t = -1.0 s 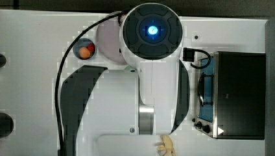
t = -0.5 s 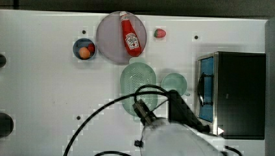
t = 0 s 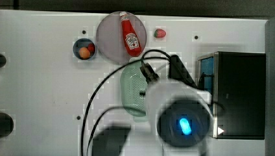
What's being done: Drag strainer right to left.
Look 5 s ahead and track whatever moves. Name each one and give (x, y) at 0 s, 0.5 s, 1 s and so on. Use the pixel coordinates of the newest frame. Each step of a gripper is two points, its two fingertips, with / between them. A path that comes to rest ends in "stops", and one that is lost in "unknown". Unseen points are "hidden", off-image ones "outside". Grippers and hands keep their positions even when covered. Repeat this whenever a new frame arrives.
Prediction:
green oval strainer: (139, 89) (139, 89) (136, 89) (134, 88) (132, 88) (132, 91) (123, 93) (111, 96) (99, 98) (89, 96) (79, 96)
gripper: (163, 97)/(148, 73) (145, 112)/(139, 94) (139, 98)/(138, 81) (133, 100)/(132, 83) (125, 100)/(123, 84) (122, 102)/(119, 85) (110, 104)/(109, 87) (96, 109)/(96, 91) (84, 105)/(85, 87) (74, 102)/(75, 84) (66, 103)/(67, 85)

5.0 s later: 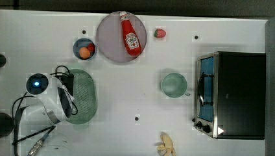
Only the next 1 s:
green oval strainer: (79, 97) (68, 96) (60, 96)
gripper: (65, 102)/(65, 85) (49, 100)/(51, 82) (47, 106)/(48, 88)

